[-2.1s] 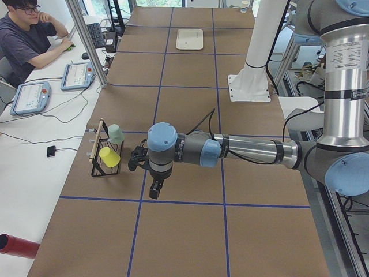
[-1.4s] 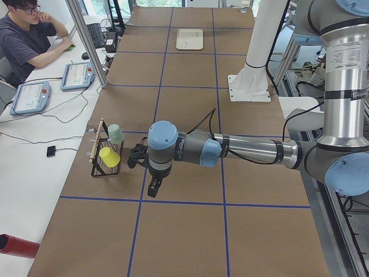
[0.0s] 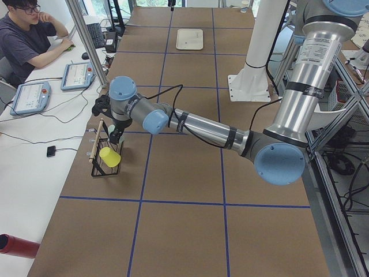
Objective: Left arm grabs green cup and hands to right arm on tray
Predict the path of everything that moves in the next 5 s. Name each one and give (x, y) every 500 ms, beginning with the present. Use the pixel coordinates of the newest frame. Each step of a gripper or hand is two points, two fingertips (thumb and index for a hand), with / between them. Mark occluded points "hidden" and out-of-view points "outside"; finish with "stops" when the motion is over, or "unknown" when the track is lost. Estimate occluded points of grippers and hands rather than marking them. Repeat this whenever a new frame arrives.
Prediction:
pale green cup: (116, 134) (116, 134) (116, 134) (116, 134) (116, 134) (116, 134) (114, 131) (111, 127) (116, 117) (122, 104) (133, 88)
robot's left gripper: (117, 142)/(127, 126) (112, 131)/(120, 118) (108, 130)/(115, 117) (109, 131)/(116, 120) (110, 134)/(117, 124) (112, 135)/(117, 126) (110, 134)/(115, 127) (107, 128)/(113, 120) (110, 117)/(115, 107) (118, 106)/(121, 96) (132, 95)/(133, 83)
robot's right gripper: (171, 10)/(168, 6) (171, 16)/(168, 12) (171, 18)/(168, 14) (172, 18)/(169, 14) (172, 18)/(169, 14) (172, 18)/(169, 14) (172, 18)/(169, 14) (172, 18)/(169, 14) (171, 19)/(169, 15) (169, 24)/(168, 22) (167, 27)/(168, 29)

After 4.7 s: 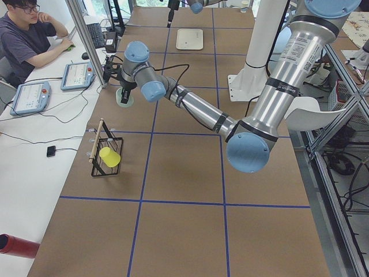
pale green cup: (125, 98) (140, 80) hidden hidden hidden (192, 31) (195, 31) (197, 31) stops
robot's left gripper: (122, 102)/(125, 91) (139, 88)/(139, 76) (162, 73)/(161, 61) (180, 63)/(178, 51) (185, 47)/(182, 35) (191, 40)/(187, 28) (196, 38)/(193, 26) (197, 40)/(193, 28) (197, 40)/(194, 28) stops
robot's right gripper: (168, 27)/(168, 26) (167, 24)/(170, 28) (175, 21)/(178, 29) (187, 16)/(189, 28) (195, 17)/(197, 32) (198, 15)/(199, 31) (197, 13)/(199, 29) (196, 11)/(197, 28) (193, 12)/(194, 29) (192, 12)/(194, 29) (191, 15)/(193, 29)

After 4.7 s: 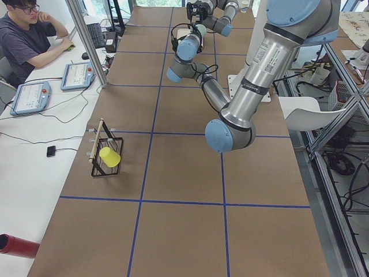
pale green cup: (200, 31) (200, 31) (200, 31) (200, 31) (199, 30) (197, 29) (195, 29) (193, 29) (183, 29) (174, 29) (171, 27)
robot's left gripper: (199, 40)/(196, 29) (200, 40)/(196, 29) (200, 40)/(196, 29) (200, 40)/(196, 29) (201, 40)/(197, 28) (201, 39)/(198, 27) (202, 40)/(198, 27) (204, 42)/(199, 25) (203, 44)/(199, 27) (192, 67)/(190, 51) (173, 94)/(174, 78)
robot's right gripper: (191, 14)/(193, 29) (192, 15)/(193, 29) (195, 16)/(196, 31) (194, 15)/(195, 29) (194, 18)/(194, 27) (193, 21)/(194, 26) (193, 22)/(193, 25) (191, 23)/(191, 24) (179, 27)/(179, 28) (167, 25)/(168, 25) (168, 26)/(168, 26)

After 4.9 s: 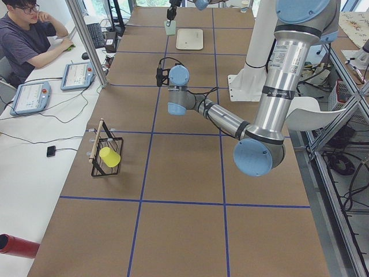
pale green cup: (170, 28) (175, 26) (179, 24) (184, 22) (188, 23) (191, 24) (189, 27) (187, 31) (188, 34) stops
robot's left gripper: (176, 88)/(177, 72) (164, 116)/(167, 100) (151, 143)/(160, 127) (156, 170)/(164, 154) (161, 191)/(170, 173) (163, 197)/(171, 179) stops
robot's right gripper: (167, 26)/(167, 26) (173, 27)/(173, 26) (178, 23)/(178, 22) (183, 24)/(183, 23) (186, 25)/(186, 25) (191, 26)/(191, 25) (187, 29)/(187, 29) (186, 32)/(186, 31) (188, 35)/(187, 33) (190, 31)/(188, 26) (188, 24)/(186, 19)

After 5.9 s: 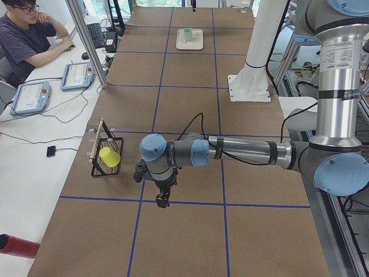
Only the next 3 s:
hand on the left: (37, 20)/(38, 15) (37, 20)/(38, 15) (37, 20)/(38, 16) (37, 20)/(38, 16) (37, 20)/(38, 16) (37, 20)/(38, 16) (49, 12)/(47, 9)
robot's right gripper: (194, 10)/(192, 5) (198, 2)/outside stops

